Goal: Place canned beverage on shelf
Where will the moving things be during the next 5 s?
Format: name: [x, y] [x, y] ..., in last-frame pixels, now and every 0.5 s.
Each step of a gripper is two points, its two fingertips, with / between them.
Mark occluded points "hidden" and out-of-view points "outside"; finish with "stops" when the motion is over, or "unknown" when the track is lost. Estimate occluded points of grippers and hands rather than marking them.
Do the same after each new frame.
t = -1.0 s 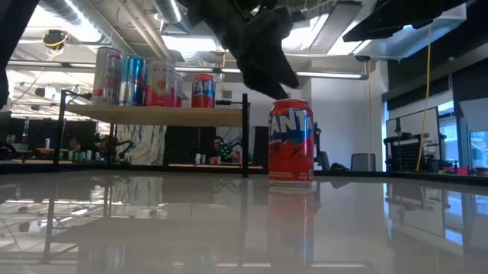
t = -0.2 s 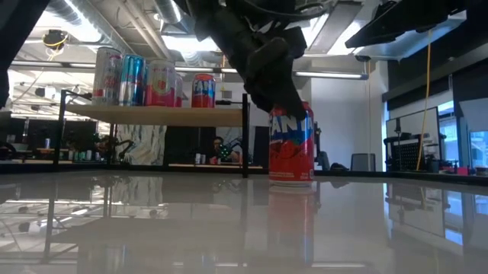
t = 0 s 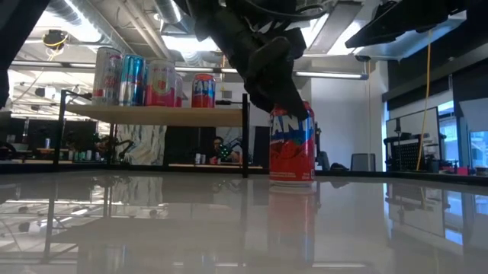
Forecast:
red Fanta can: [292, 143] [251, 75] [217, 52] [206, 73] [199, 82] [197, 84] stops
robot's left gripper: [296, 125]/[304, 118] [275, 73]/[282, 60] [216, 34]/[225, 24] [205, 62]/[216, 58] [203, 72]/[214, 69] [198, 76]/[210, 73] [197, 75]/[210, 74] [211, 44]/[224, 36] [222, 26]/[227, 11] [191, 65]/[190, 65] [181, 62]/[175, 54]
robot's right gripper: [363, 35]/[346, 46] [366, 40]/[348, 49] [365, 38]/[348, 49] [363, 42]/[347, 51] [359, 48]/[346, 54] [359, 47]/[346, 54] [359, 47]/[346, 54] [359, 47]/[346, 54] [362, 42]/[347, 58] [344, 35]/[329, 47] [340, 40]/[325, 51]

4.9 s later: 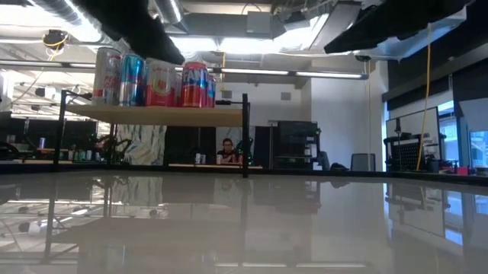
robot's left gripper: [186, 62]/[180, 54] [159, 68]/[150, 59] [139, 84]/[129, 75] [136, 76]/[129, 69] [134, 73]/[126, 66] [127, 76]/[121, 69] [122, 61]/[113, 52] stops
robot's right gripper: [341, 40]/[326, 52] [330, 47]/[321, 54] [339, 54]/[335, 58] [380, 47]/[379, 48] [399, 61]/[398, 61] [401, 54]/[400, 54] [401, 64]/[401, 65] stops

